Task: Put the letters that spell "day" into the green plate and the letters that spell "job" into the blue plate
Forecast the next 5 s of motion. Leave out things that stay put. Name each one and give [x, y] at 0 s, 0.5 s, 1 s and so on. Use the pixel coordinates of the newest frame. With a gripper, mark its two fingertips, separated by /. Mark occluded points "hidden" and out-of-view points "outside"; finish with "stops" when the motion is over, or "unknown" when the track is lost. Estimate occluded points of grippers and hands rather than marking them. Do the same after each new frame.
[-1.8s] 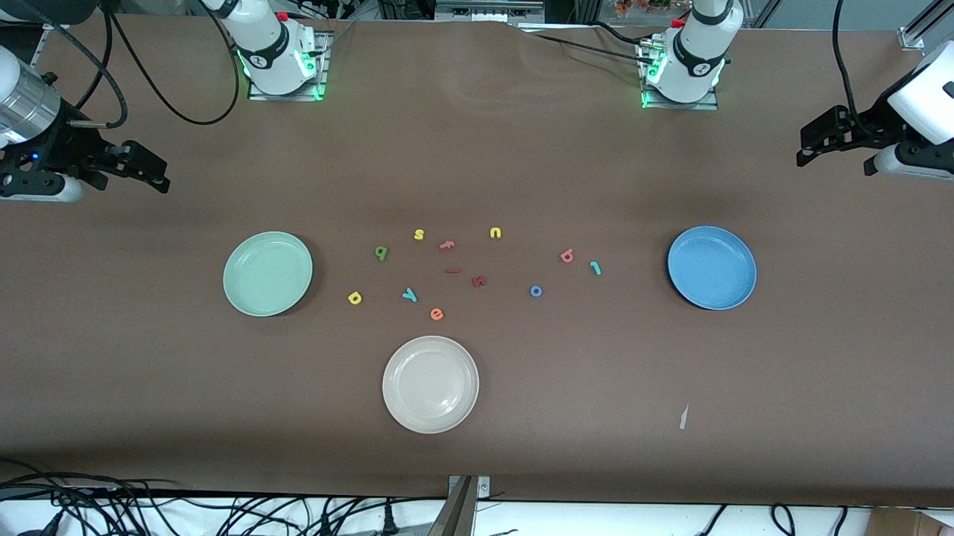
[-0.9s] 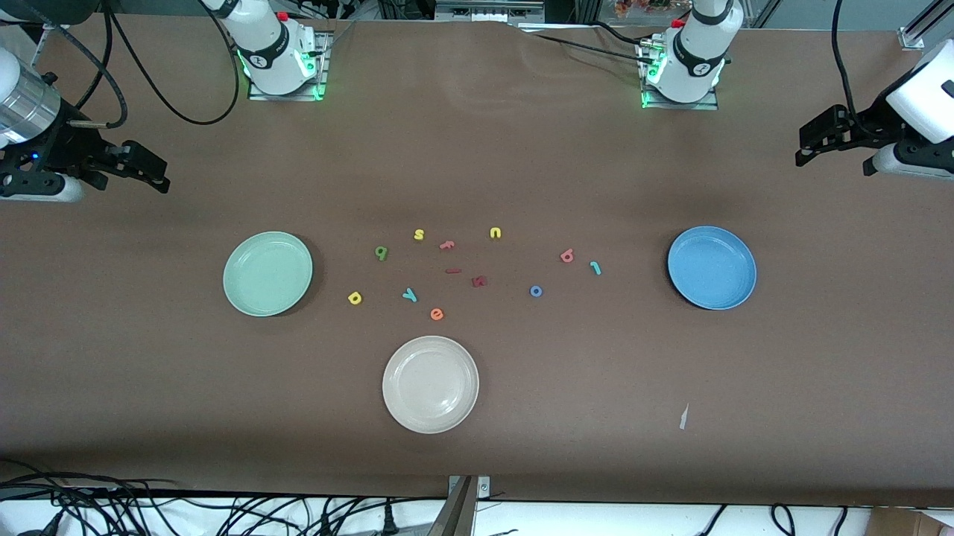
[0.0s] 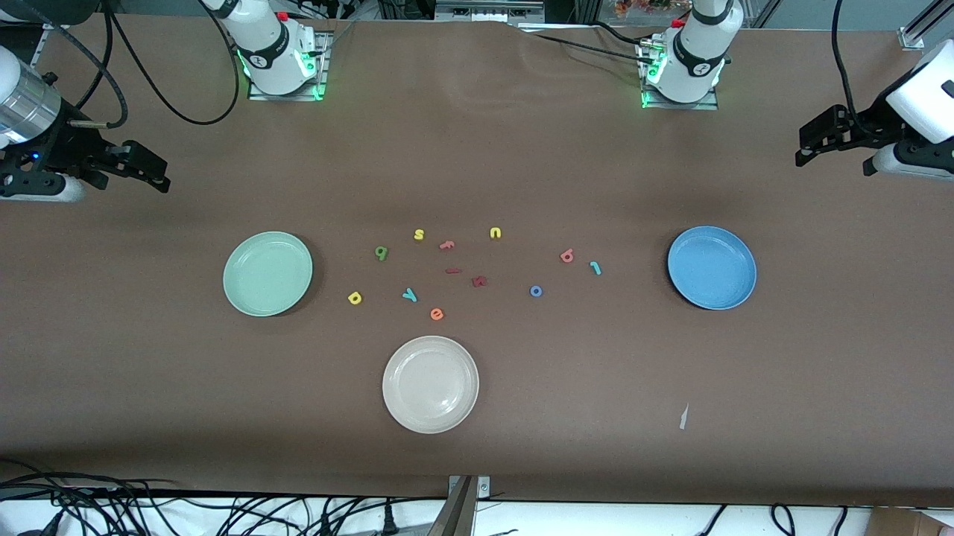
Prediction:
robot's right gripper: [109, 185]/[165, 188] [109, 185]/[165, 187] [109, 185]/[165, 187] [109, 185]/[165, 187] [110, 185]/[166, 187] [110, 185]/[165, 188] [109, 185]/[165, 188] [110, 183]/[165, 186] [136, 187]/[191, 187] [209, 207]/[260, 202] [273, 243]/[318, 243]

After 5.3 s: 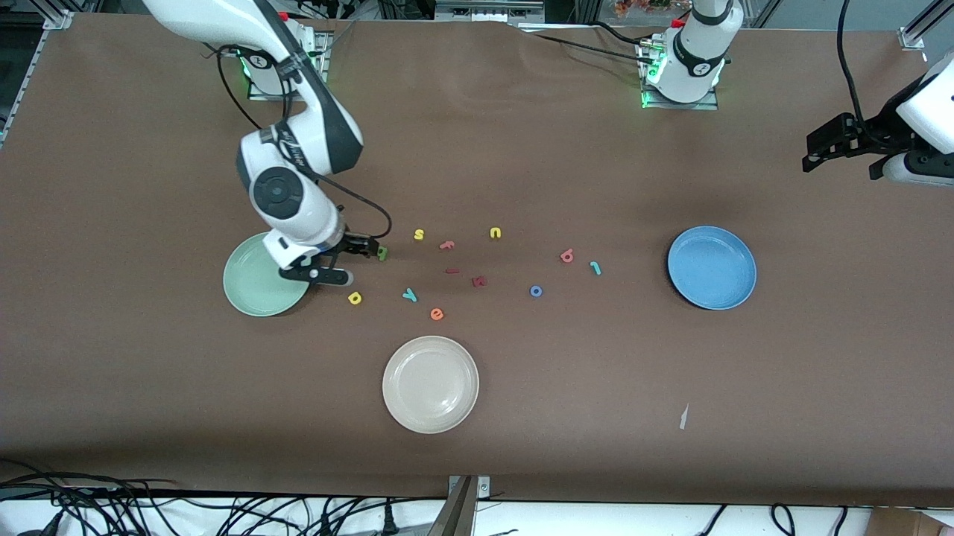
green letter d: [382, 252] [382, 252] [381, 252] [373, 255] [364, 259] [324, 265] [275, 271] [274, 274] hidden hidden hidden
robot's left gripper: [806, 165]/[868, 172] [804, 163]/[867, 171] [801, 162]/[863, 170] [737, 175]/[791, 188] [666, 215]/[714, 231] [610, 228]/[652, 245] [578, 244]/[620, 246] [592, 259]/[633, 259] [584, 274]/[622, 275] [579, 267]/[614, 268] [580, 266]/[612, 268]
robot's right gripper: [322, 249]/[363, 254] [359, 240]/[396, 251] [369, 246]/[390, 253] [374, 248]/[385, 252] [375, 250]/[385, 253] [317, 257]/[328, 259] [265, 271]/[276, 272] [260, 271]/[290, 272] [299, 284]/[337, 290] [334, 295]/[364, 309] [340, 295]/[360, 304]

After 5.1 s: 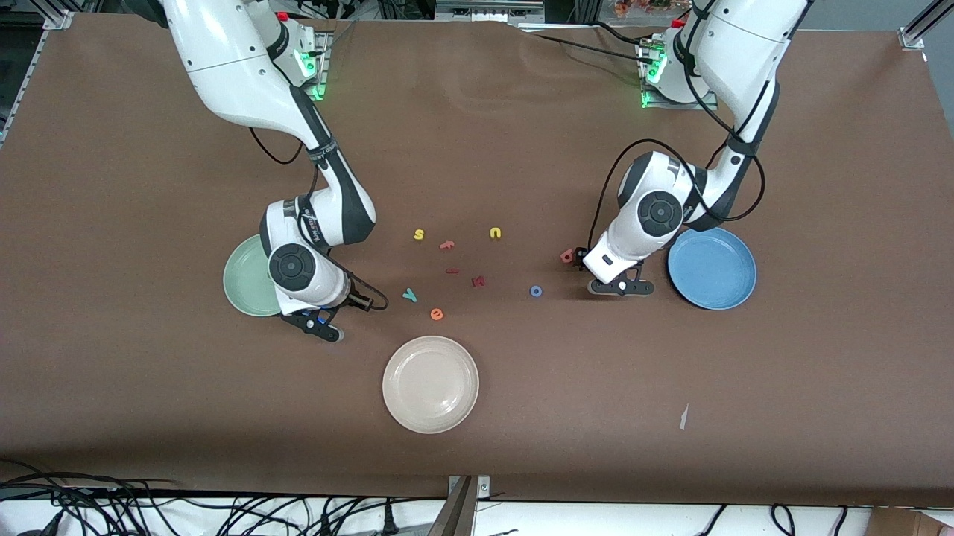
robot's left gripper: [581, 265]/[611, 267] [585, 264]/[607, 265] [588, 264]/[602, 265] [592, 265]/[598, 265] [621, 271]/[627, 272] [702, 256]/[708, 257] [711, 242]/[719, 244] [692, 239]/[722, 247] [603, 232]/[632, 246] [560, 235]/[591, 254] [549, 239]/[578, 259]
robot's right gripper: [344, 295]/[360, 302] [350, 295]/[361, 300] [299, 284]/[312, 286] [275, 260]/[288, 261] [262, 253]/[299, 256] [304, 261]/[346, 262] [371, 295]/[409, 284] [391, 308]/[418, 295] [398, 303]/[420, 292] [398, 297]/[407, 292] [327, 302]/[337, 297]

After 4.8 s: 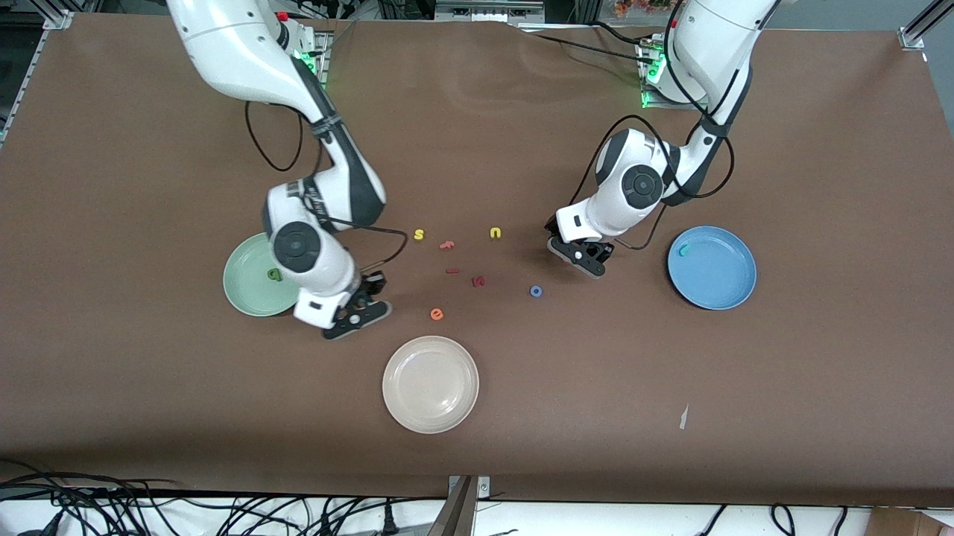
robot's left gripper: [552, 237]/[582, 257] [549, 243]/[571, 259] [552, 245]/[571, 260] [559, 252]/[568, 259] [592, 268]/[602, 275] [692, 269]/[704, 274] [704, 260]/[734, 273] [610, 251]/[639, 267] [533, 260]/[562, 276] [521, 274]/[549, 289] [523, 275]/[550, 289]
robot's right gripper: [357, 303]/[366, 298] [273, 290]/[283, 286] [244, 275]/[255, 272] [225, 272]/[262, 260] [218, 278]/[263, 264] [205, 279]/[258, 272] [109, 233]/[167, 228] [111, 193]/[169, 189] stops

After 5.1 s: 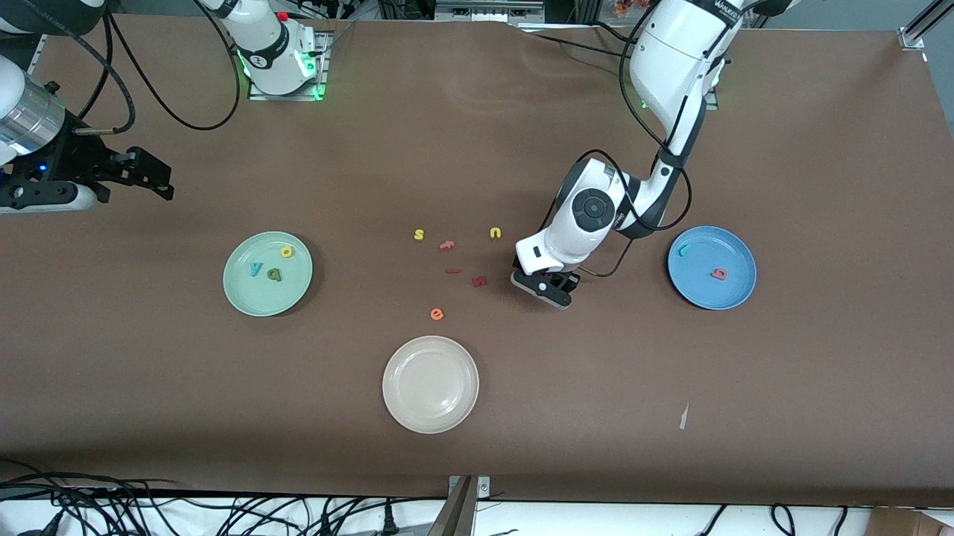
robot's left gripper: [522, 275]/[548, 288] [529, 284]/[552, 296] [526, 288]/[550, 300] [527, 289]/[547, 299] [531, 291]/[544, 298] [538, 295]/[548, 300] [614, 306]/[626, 311] [699, 286]/[711, 291] [714, 255]/[727, 260] [709, 247]/[747, 262] [727, 238]/[769, 255]

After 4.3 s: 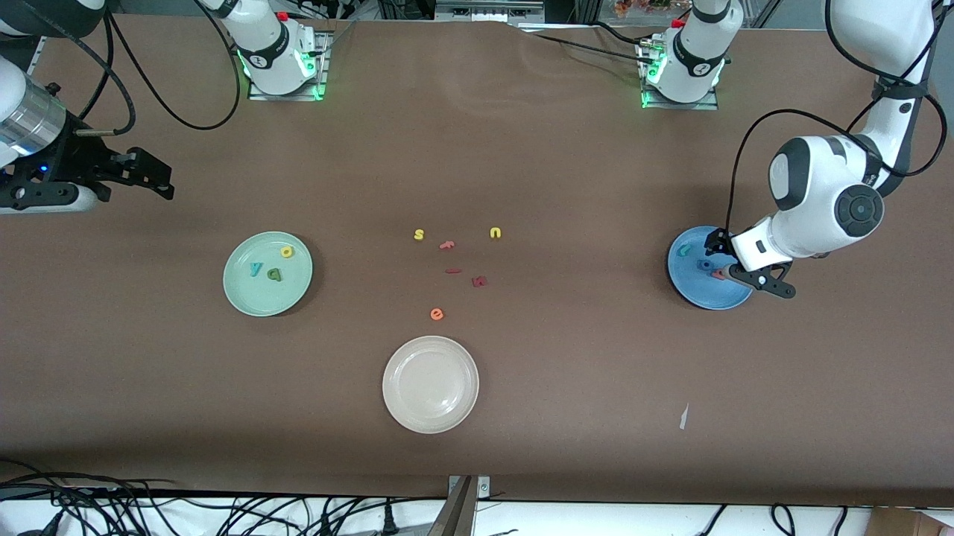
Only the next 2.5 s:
robot's left gripper: [709, 251]/[739, 263] [714, 244]/[753, 259] [778, 198]/[830, 219] [827, 137]/[891, 161] [814, 147]/[878, 158] [812, 145]/[876, 155]

